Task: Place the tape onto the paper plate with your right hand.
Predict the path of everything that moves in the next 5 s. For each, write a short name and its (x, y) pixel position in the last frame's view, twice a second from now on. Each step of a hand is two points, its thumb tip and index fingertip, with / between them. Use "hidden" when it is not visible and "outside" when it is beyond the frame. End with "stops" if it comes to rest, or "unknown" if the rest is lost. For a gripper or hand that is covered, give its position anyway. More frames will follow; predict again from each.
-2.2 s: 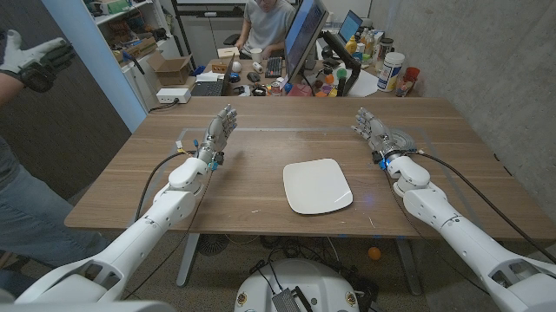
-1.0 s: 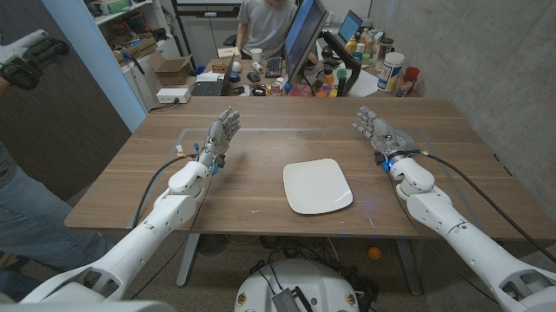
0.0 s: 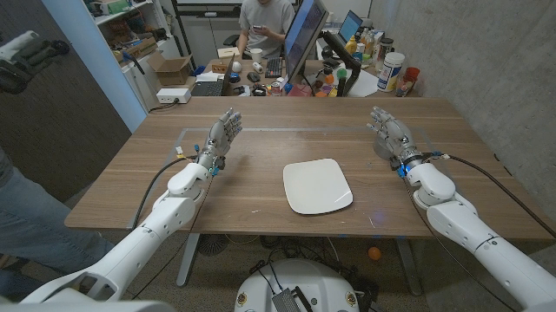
right robot hand: (367, 125)/(374, 107) (376, 127)/(380, 109) (383, 125)/(385, 111) (382, 123)/(387, 112) (379, 129)/(385, 116) (379, 137)/(383, 121) (380, 145)/(384, 126) (380, 151)/(385, 130) (382, 155)/(386, 133) stops
gloved human hand: (0, 49)/(36, 33) (3, 51)/(34, 35) (7, 53)/(33, 38) (14, 58)/(36, 43) (22, 67)/(46, 52) (29, 79)/(58, 61) (37, 92)/(68, 68) (46, 103)/(80, 75) (54, 109)/(87, 80) (58, 112)/(91, 85) (61, 114)/(95, 90)

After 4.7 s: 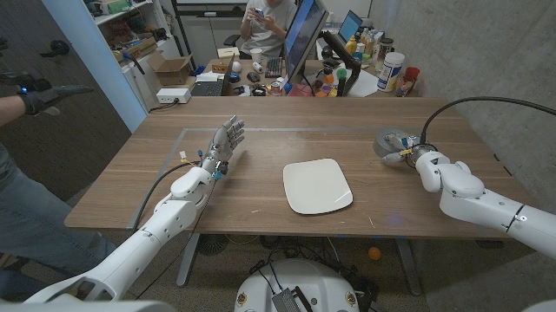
gray duct tape roll: (393, 144) (392, 143) (392, 143) (393, 144) (395, 144) (397, 145) (398, 146) (396, 144) (395, 136) (395, 127) (393, 124)
right robot hand: (382, 159)/(385, 137) (381, 158)/(384, 136) (381, 157)/(384, 136) (383, 155)/(387, 137) (386, 155)/(391, 139) (387, 157)/(394, 141) (387, 157)/(394, 143) (384, 154)/(391, 141) (383, 146)/(391, 134) (382, 139)/(392, 126) (381, 136)/(390, 124)
gloved human hand: (59, 113)/(92, 88) (62, 114)/(97, 92) (65, 115)/(101, 96) (74, 120)/(105, 108) (81, 120)/(103, 110) (80, 111)/(96, 100) (76, 102)/(90, 90) (71, 95)/(85, 82) (60, 89)/(73, 74) (49, 83)/(62, 67) (33, 81)/(46, 64)

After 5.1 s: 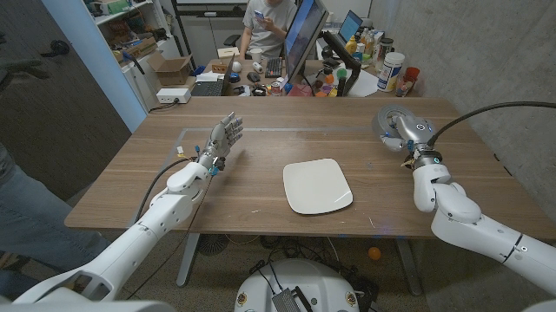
gray duct tape roll: (393, 124) (388, 123) (382, 122) (372, 124) (359, 127) (346, 131) (335, 134) (324, 141) (318, 150) (314, 157) (312, 164)
left robot hand: (217, 125)/(234, 113) (213, 123)/(231, 110) (209, 122)/(228, 109) (207, 119)/(225, 106) (204, 118)/(224, 104) (203, 117)/(223, 103) (201, 117)/(221, 103) stops
right robot hand: (381, 136)/(390, 124) (376, 137)/(387, 124) (368, 138)/(380, 124) (358, 140)/(369, 126) (346, 145)/(358, 130) (333, 149)/(347, 134) (322, 153)/(335, 137) (313, 159)/(325, 143) (308, 168)/(319, 151) (305, 174)/(315, 158) (303, 182)/(312, 165)
gloved human hand: (30, 81)/(43, 63) (4, 76)/(17, 57) outside outside outside outside outside outside outside outside outside

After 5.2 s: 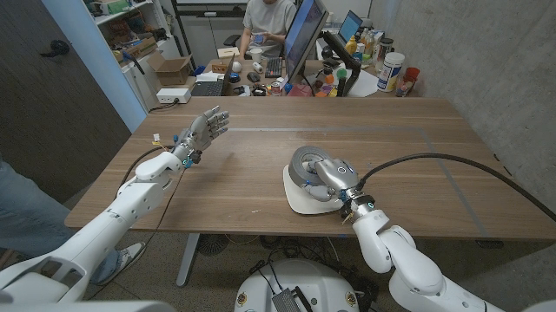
gray duct tape roll: (311, 167) (314, 176) (317, 179) (319, 179) (319, 180) (320, 180) (320, 181) stops
white square paper plate: (317, 186) (317, 186) (320, 186) (321, 186) (322, 187) (322, 187) (323, 187) (325, 186) stops
right robot hand: (302, 185)/(311, 168) (305, 192)/(314, 176) (309, 196)/(315, 179) (310, 197)/(316, 179) (310, 197)/(316, 179) (310, 197)/(317, 179) (309, 197)/(317, 180) (310, 196)/(316, 178) (312, 195)/(314, 174) (313, 186)/(311, 166) (316, 163)/(317, 144)

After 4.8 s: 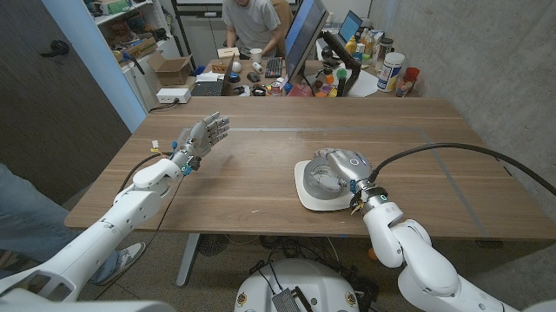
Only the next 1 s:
left robot hand: (199, 124)/(219, 113) (189, 127)/(209, 115) (181, 123)/(202, 110)
right robot hand: (317, 174)/(314, 154) (314, 146)/(322, 129) (317, 132)/(326, 118)

